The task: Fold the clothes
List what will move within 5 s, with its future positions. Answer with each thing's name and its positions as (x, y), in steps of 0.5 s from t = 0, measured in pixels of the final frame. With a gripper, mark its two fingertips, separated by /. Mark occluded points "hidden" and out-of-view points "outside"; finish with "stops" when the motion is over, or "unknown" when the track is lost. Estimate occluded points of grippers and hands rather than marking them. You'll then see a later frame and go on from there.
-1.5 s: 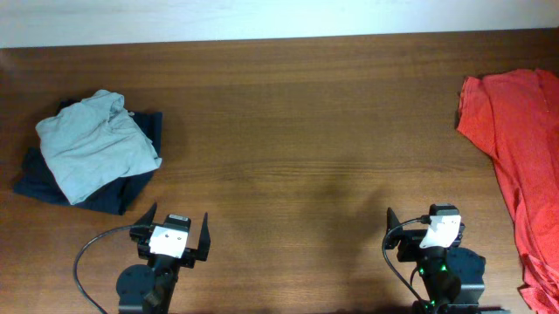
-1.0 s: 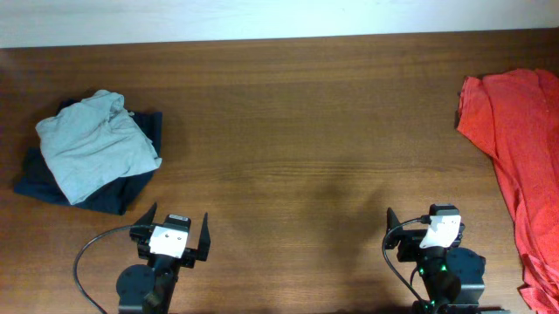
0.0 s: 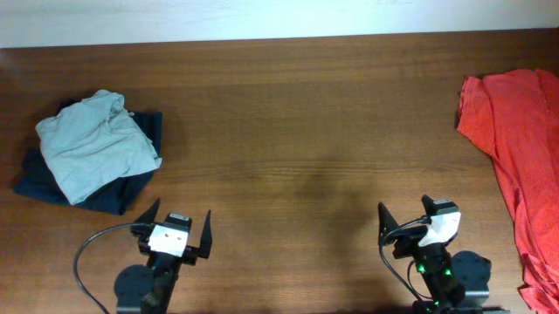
red soccer T-shirt: (527, 153) (527, 153) (527, 153) (527, 153) (527, 153) (526, 154) (524, 155) (478, 156) (368, 157) (298, 170) (297, 176)
crumpled red garment: (542, 237) (542, 237) (542, 237) (542, 237) (542, 237) (542, 237) (542, 237) (532, 215) (503, 186) (476, 196) (489, 192)
robot's left gripper: (159, 200)/(206, 210) (121, 152)/(176, 159) (143, 102)/(195, 115) (149, 105)/(199, 117) (151, 109)/(200, 122) (151, 108)/(200, 120) (151, 108)/(200, 120) (151, 108)/(200, 120) (152, 108)/(201, 120) (150, 103)/(200, 116) (149, 98)/(199, 110)
robot's right gripper: (382, 204)/(423, 197) (405, 172)/(452, 176) (423, 144)/(465, 164) (537, 199)/outside (545, 222)/outside (544, 210)/outside (542, 219)/(543, 221) (477, 142)/(478, 143) (305, 152)/(306, 152) (342, 141)/(378, 139) (418, 164)/(418, 164)

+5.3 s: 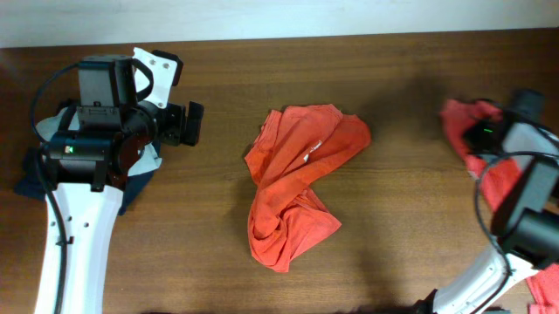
red soccer T-shirt: (297, 176) (297, 176) (297, 176) (297, 176) (297, 176) (293, 173) (280, 150) (265, 122) (258, 103) (235, 98) (216, 102)
crumpled red garment: (507, 185) (532, 190) stops
robot's left gripper: (149, 97)/(199, 110) (156, 102)/(203, 113) (238, 103)/(272, 124) (263, 119)/(277, 128) (259, 123)/(278, 136) (251, 120)/(251, 120) (235, 39)/(235, 39) (225, 2)/(225, 2) outside outside outside
robot's right gripper: (468, 146)/(468, 146) (489, 127)/(497, 143) (408, 110)/(420, 123) (393, 119)/(409, 129) (393, 122)/(409, 133) (393, 123)/(409, 134) (368, 128)/(386, 135) (349, 122)/(372, 125) (342, 129)/(363, 131) (284, 157)/(302, 149) (258, 175)/(275, 161)

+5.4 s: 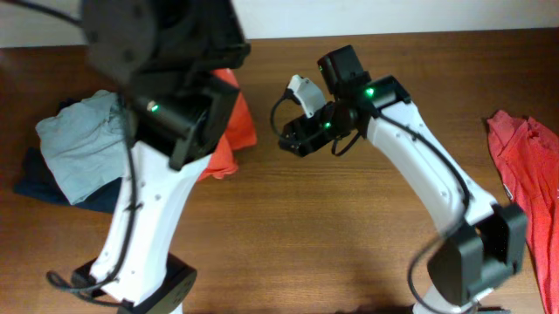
red soccer T-shirt: (208, 105) (240, 98) (250, 80) (200, 117) (210, 117) (195, 116) (200, 118) (221, 118) (208, 122) (227, 126) (218, 125)
robot's right gripper: (279, 146)/(299, 133) (206, 180)/(223, 156) (264, 102)/(285, 87) (240, 138)/(260, 118) (233, 169)/(251, 143) (225, 172)/(242, 145) (221, 122)/(243, 100) (249, 148)/(270, 124) (209, 179)/(240, 142) (263, 132)/(291, 100) (256, 163)/(267, 129)

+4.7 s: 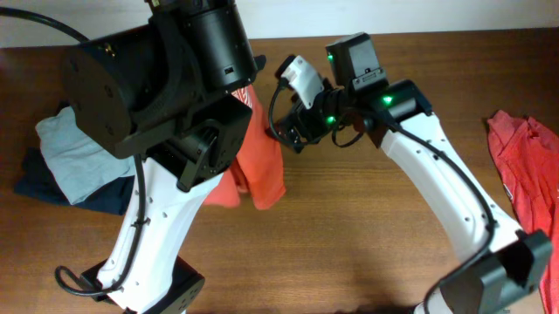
red soccer T-shirt: (234, 128) (207, 122) (224, 113) (220, 108) (206, 123) (219, 121) (228, 113) (219, 111) (242, 135) (319, 98) (310, 105)
robot's right gripper: (266, 136)/(289, 104) (257, 168)/(266, 139) (207, 180)/(237, 149) (219, 140)/(262, 123) (205, 176)/(245, 148) (189, 201)/(224, 168) (176, 166)/(218, 143) (182, 140)/(201, 133) (317, 126)/(317, 126) (493, 75)/(494, 75) (473, 89)/(477, 89)

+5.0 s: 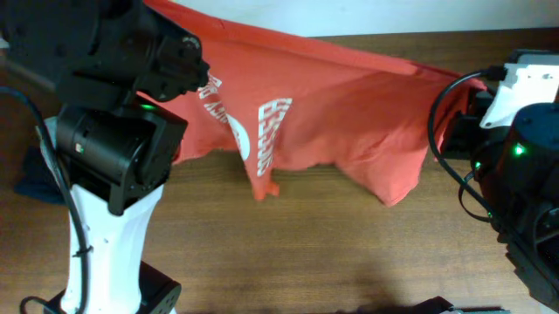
red soccer T-shirt: (310, 105) (315, 150) (329, 190) (317, 177) (313, 181) (313, 181) (313, 181) (317, 179) (322, 175) (323, 172) (323, 169)
robot's left gripper: outside (29, 25)/(29, 25) (79, 53)/(79, 53) (163, 11)/(190, 21) (128, 17)/(181, 36) (195, 64)/(238, 81) (195, 68)/(238, 85) (186, 65)/(230, 82) (200, 69)/(240, 85) (239, 82)/(257, 90) (258, 59)/(258, 59)
robot's right gripper: (473, 89)/(477, 89) (512, 154)/(516, 154) (480, 134)/(486, 135) (406, 61)/(443, 61) (417, 89)/(452, 94) (370, 119)/(392, 119) (375, 125)/(387, 125) (421, 88)/(422, 88) (438, 66)/(468, 71) (411, 96)/(434, 102) (406, 97)/(427, 103)

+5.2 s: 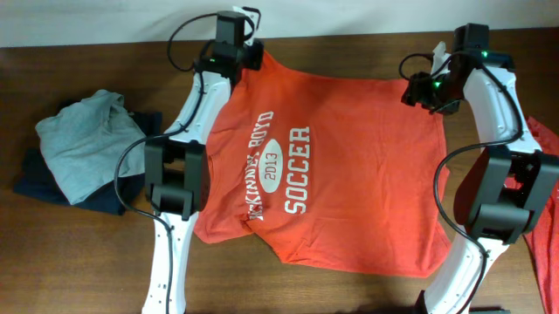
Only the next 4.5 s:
red soccer T-shirt: (323, 168) (320, 166) (318, 164) (316, 162) stops
robot's left gripper: (251, 42)/(251, 42) (193, 51)/(225, 53) (199, 103)/(225, 107) (203, 105)/(205, 106) (191, 98)/(197, 98) (155, 66)/(182, 68) (62, 90)/(116, 91) (188, 216)/(215, 213) (200, 241)/(224, 231) (193, 224)/(193, 224)
robot's right gripper: (402, 100)/(423, 105) (401, 118)/(423, 125) (415, 125)/(438, 136) (428, 136)/(434, 138) (444, 130)/(444, 130) (451, 96)/(469, 103) (483, 99)/(513, 111) (414, 175)/(440, 188) (404, 187)/(430, 199) (402, 200)/(414, 207)

